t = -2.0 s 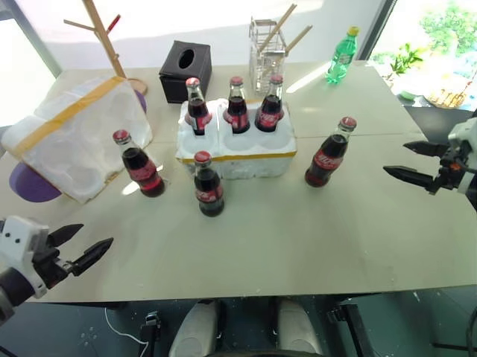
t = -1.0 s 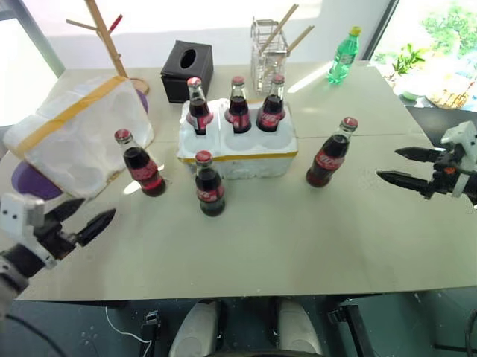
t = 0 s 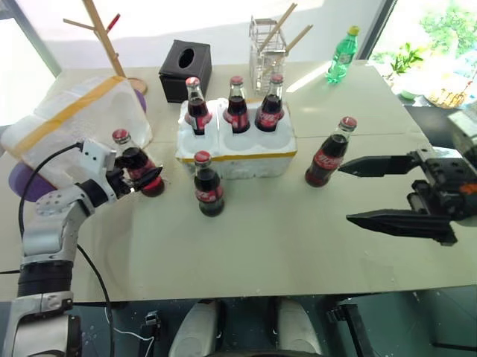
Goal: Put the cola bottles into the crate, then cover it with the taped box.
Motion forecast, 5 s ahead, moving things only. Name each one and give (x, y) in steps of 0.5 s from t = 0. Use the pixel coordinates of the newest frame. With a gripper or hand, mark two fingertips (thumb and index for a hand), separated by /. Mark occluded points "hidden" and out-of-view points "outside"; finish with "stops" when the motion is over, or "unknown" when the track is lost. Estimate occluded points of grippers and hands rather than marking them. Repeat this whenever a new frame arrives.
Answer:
glass cola bottle: (141, 167) (150, 136) (176, 101) (195, 128) (194, 135) (191, 136) (189, 135) (189, 135) (187, 136) (185, 136) (192, 135)
glass cola bottle: (209, 187) (210, 186) (212, 186) (210, 186) (206, 187) (203, 187) (207, 182) (217, 151) (232, 96) (228, 130) (234, 131)
glass cola bottle: (329, 155) (331, 156) (334, 156) (332, 156) (328, 154) (325, 153) (324, 152) (323, 152) (320, 151) (319, 151) (325, 152)
white foam box with yellow tape: (78, 138) (80, 137) (81, 135) (77, 135) (73, 138) (70, 140) (69, 140) (69, 140) (68, 140) (65, 141) (71, 139)
left gripper: (139, 154)/(162, 167) (153, 128)/(175, 141) (180, 92)/(200, 110) (191, 110)/(209, 132) (145, 138)/(155, 168) (142, 164)/(152, 198) (147, 166)/(157, 200) (151, 161)/(162, 196) (156, 154)/(168, 190) (165, 148)/(177, 184) (198, 147)/(206, 184)
right gripper: (338, 169)/(346, 216) (327, 163)/(331, 209) (322, 162)/(322, 204) (319, 167)/(314, 204) (265, 166)/(258, 198) (221, 170)/(213, 200) (208, 170)/(198, 196) (212, 145)/(201, 165) (226, 92)/(214, 110) (239, 130)/(227, 150) (316, 164)/(300, 187)
human hand: outside outside outside (408, 114)/(411, 120) (419, 105)/(415, 107) outside outside outside outside outside outside

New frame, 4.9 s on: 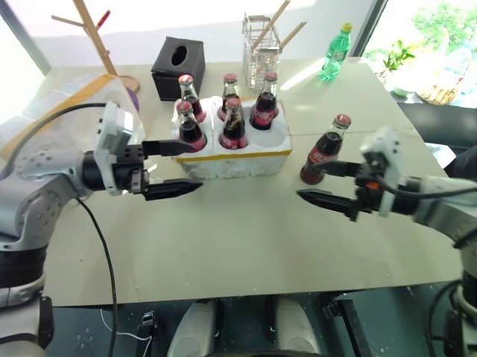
glass cola bottle: (324, 152) (326, 152) (326, 152) (291, 100) (269, 109) (277, 116) (268, 130) (263, 129) (264, 129) (266, 129) (268, 129)
white foam box with yellow tape: (71, 139) (73, 138) (73, 138) (68, 140) (70, 139) (70, 139) (68, 140) (63, 142) (63, 141) (68, 138) (97, 52)
left gripper: (195, 147)/(203, 184) (211, 146)/(215, 183) (213, 146)/(217, 184) (205, 143)/(213, 180) (198, 141)/(207, 178) (197, 140)/(206, 177) (187, 139)/(196, 177) (36, 176)/(48, 206) (28, 191)/(15, 203) (34, 183)/(20, 192) (20, 50)/(13, 61)
right gripper: (309, 166)/(296, 192) (343, 154)/(318, 168) (332, 146)/(307, 156) (289, 99)/(267, 111) (264, 106)/(247, 119) (272, 115)/(255, 129) (267, 118)/(251, 136) (331, 84)/(313, 112) (319, 86)/(317, 130) (325, 91)/(323, 139) (338, 102)/(332, 145)

